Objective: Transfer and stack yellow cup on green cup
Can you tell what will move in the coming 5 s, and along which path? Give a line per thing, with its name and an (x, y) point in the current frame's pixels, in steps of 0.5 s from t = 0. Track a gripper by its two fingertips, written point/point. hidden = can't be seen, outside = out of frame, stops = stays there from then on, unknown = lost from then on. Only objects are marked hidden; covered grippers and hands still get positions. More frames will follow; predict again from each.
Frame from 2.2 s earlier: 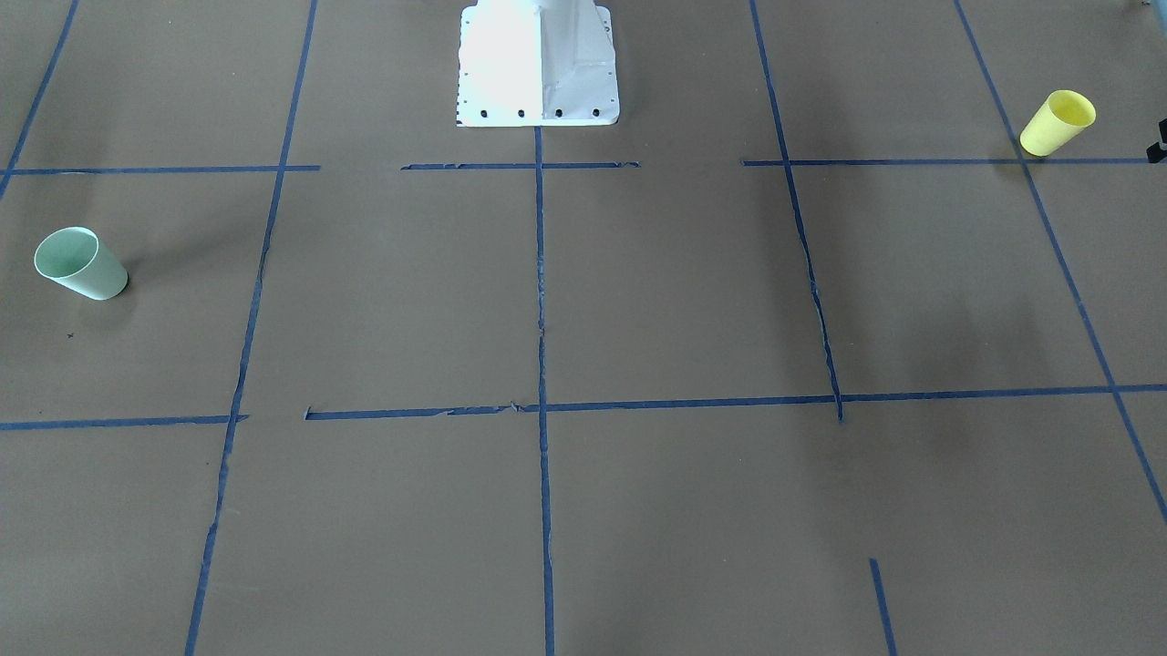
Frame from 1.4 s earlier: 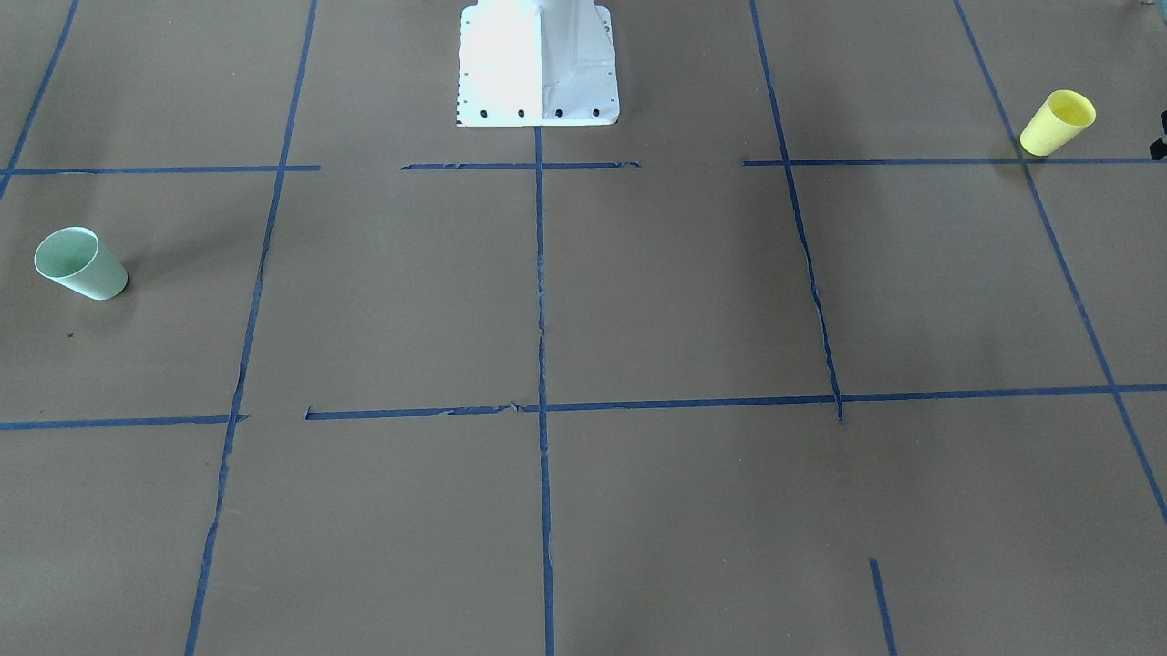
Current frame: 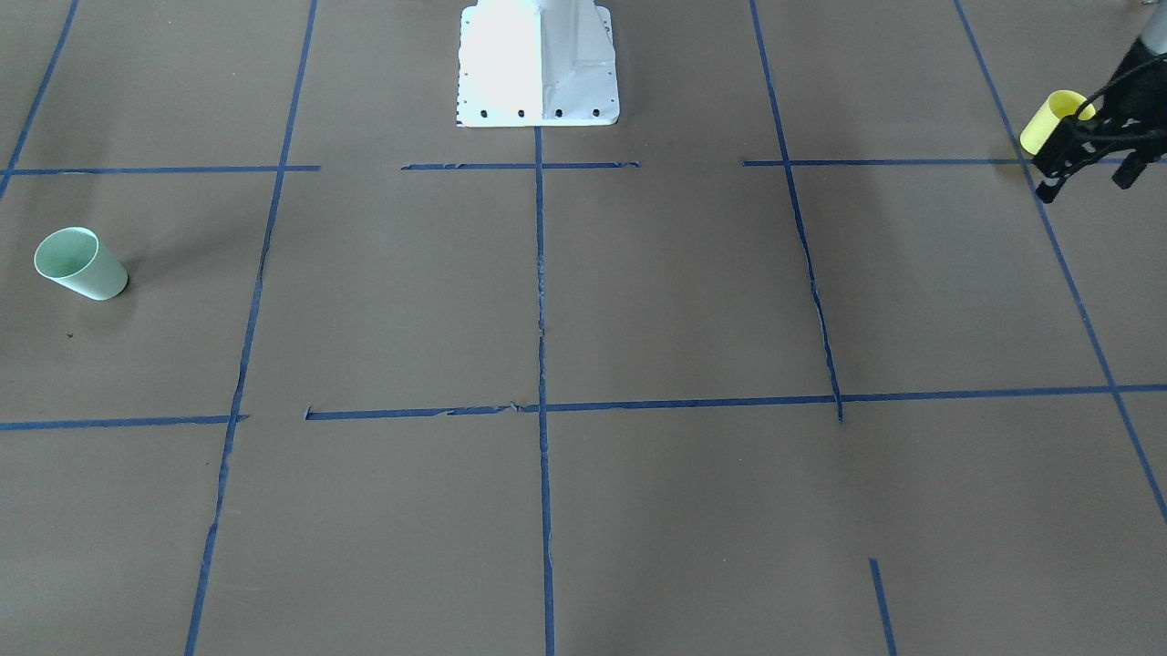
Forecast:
yellow cup: (1056, 122) (1056, 122) (1056, 122) (1056, 122) (1056, 122) (1056, 122) (1061, 122) (1067, 122) (1074, 122) (1082, 124) (1108, 117)
robot's left gripper: (1110, 185)/(1040, 200) (1017, 180)/(966, 216) (988, 147)/(963, 194) (1006, 117)/(1010, 162) (1013, 114)/(1021, 154) (1028, 121)/(1035, 161) (1047, 116)/(1054, 156) (1056, 115)/(1062, 155) (1071, 120)/(1076, 160) (1085, 127)/(1090, 157) (1118, 117)/(1122, 146)

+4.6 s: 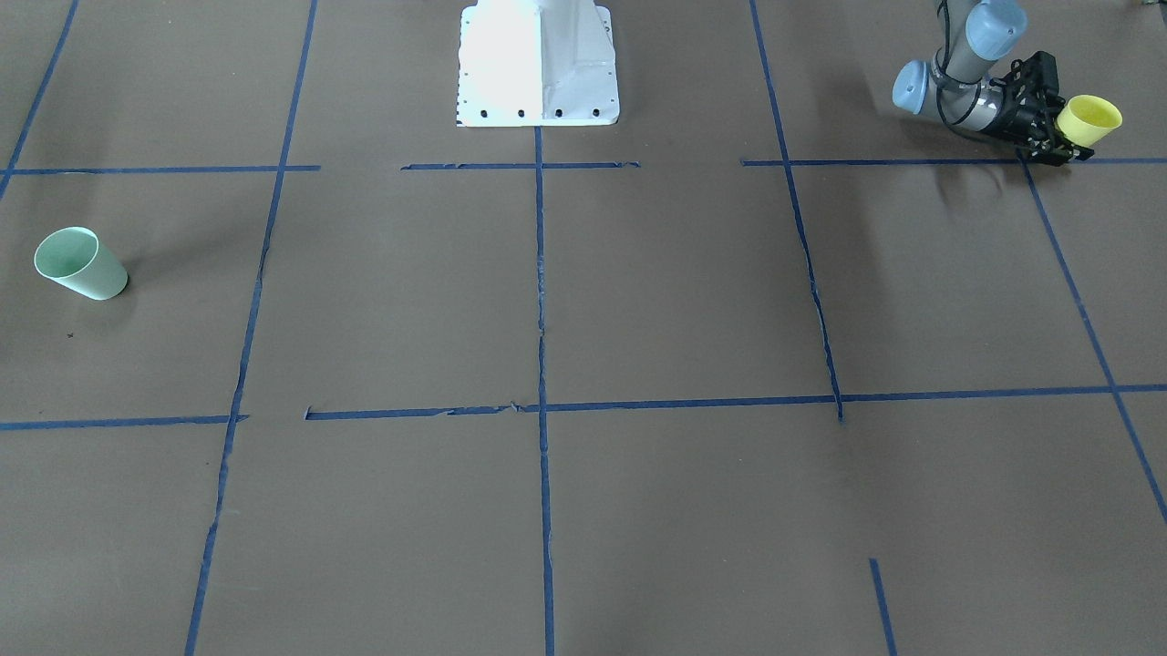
yellow cup: (1083, 124) (1113, 115) (1134, 109) hidden hidden hidden hidden hidden (837, 385) (738, 379) (639, 373)
robot's left gripper: (1087, 127)/(1092, 156) (1126, 115)/(1130, 144) (1165, 132)/(1165, 163) outside outside outside (1143, 364)/(1088, 354) (1055, 422)/(993, 404) (841, 425)/(778, 418) (712, 406)/(648, 406) (627, 411)/(567, 414)
robot's right gripper: outside outside outside outside outside outside outside outside outside outside (145, 285)/(54, 294)

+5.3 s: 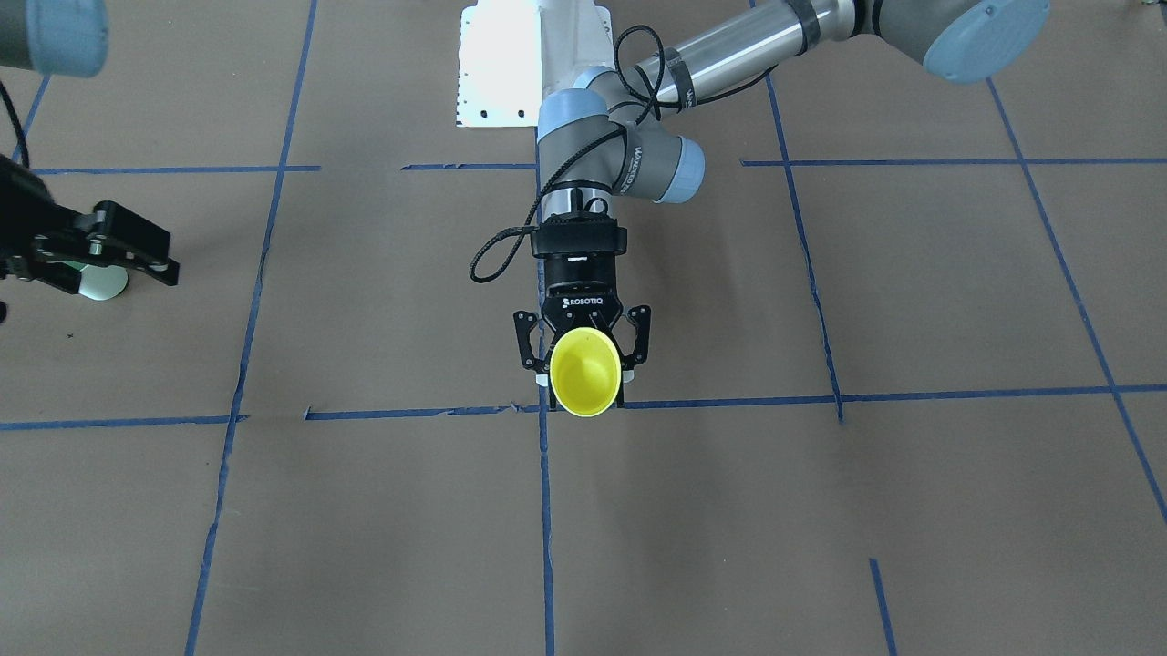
yellow cup: (585, 370) (576, 364) stops
robot's left gripper: (611, 405)/(553, 407) (597, 395)/(541, 397) (595, 392)/(538, 393) stops
robot's right gripper: (251, 288)/(159, 298) (438, 319)/(344, 332) (530, 317)/(438, 325) (542, 331)/(467, 336) (557, 358)/(486, 363) (577, 350)/(516, 353) (567, 356)/(513, 358) (560, 357)/(516, 360) (557, 354)/(519, 356) (544, 355)/(531, 356) (540, 355)/(537, 355)

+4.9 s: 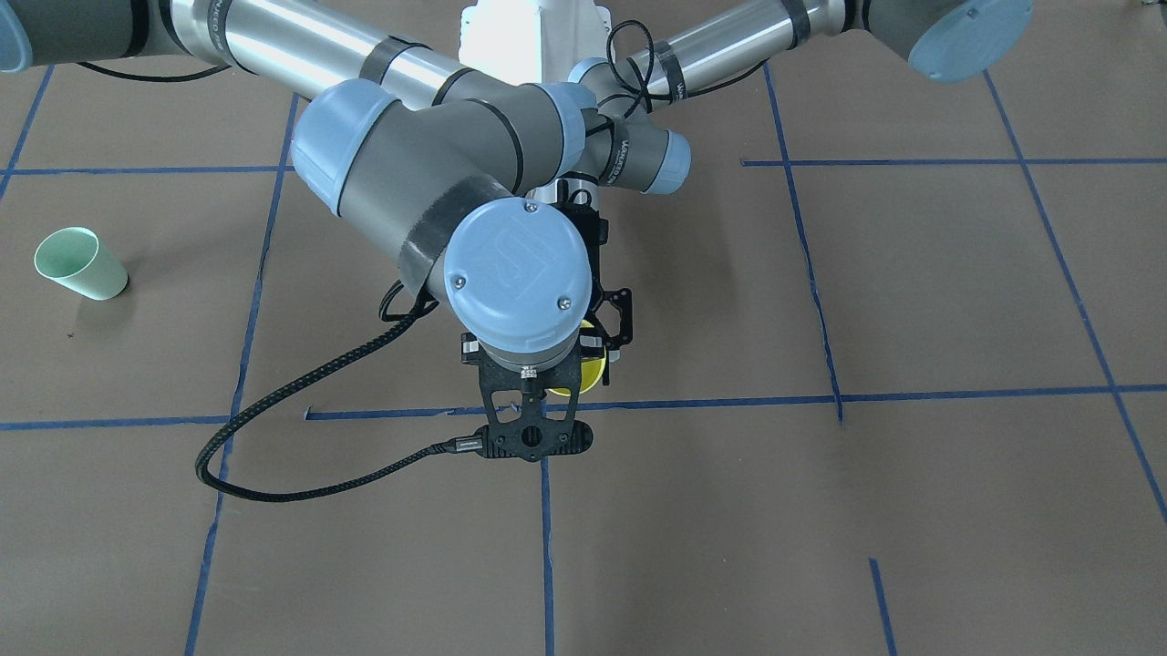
yellow cup: (571, 357) (569, 361) (568, 365) (515, 369) (347, 354) (221, 295) (96, 235) (36, 214) (32, 226) (32, 234) (39, 235)
robot's left gripper: (603, 387)/(535, 388) (617, 384)/(539, 386) (633, 387)/(556, 390) (648, 398)/(569, 398) (743, 443)/(656, 431) (855, 408)/(773, 399) (889, 340)/(810, 338) (890, 329)/(813, 328) (889, 324)/(812, 322) stops
robot's right gripper: (540, 355)/(537, 355) (540, 358)/(537, 358) (554, 357)/(551, 358) (478, 378)/(476, 378) (322, 366)/(319, 366) (172, 303)/(170, 304) (35, 239)/(32, 240) outside outside outside outside

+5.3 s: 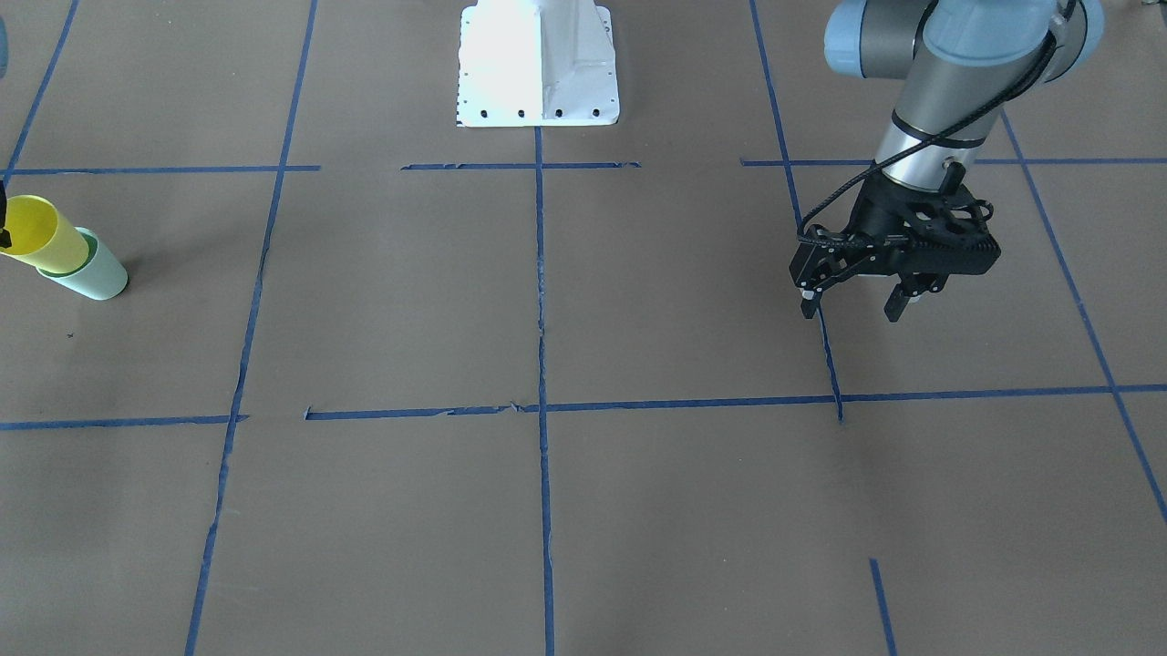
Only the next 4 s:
yellow cup: (44, 235) (56, 244) (69, 253) stops
robot's left gripper: (888, 317)/(811, 314) (884, 314)/(807, 310) (952, 306)/(876, 293) (1142, 256)/(1065, 236) outside/(1126, 182) outside/(1154, 178) stops
robot's right gripper: (5, 246)/outside (9, 234)/outside outside outside stops

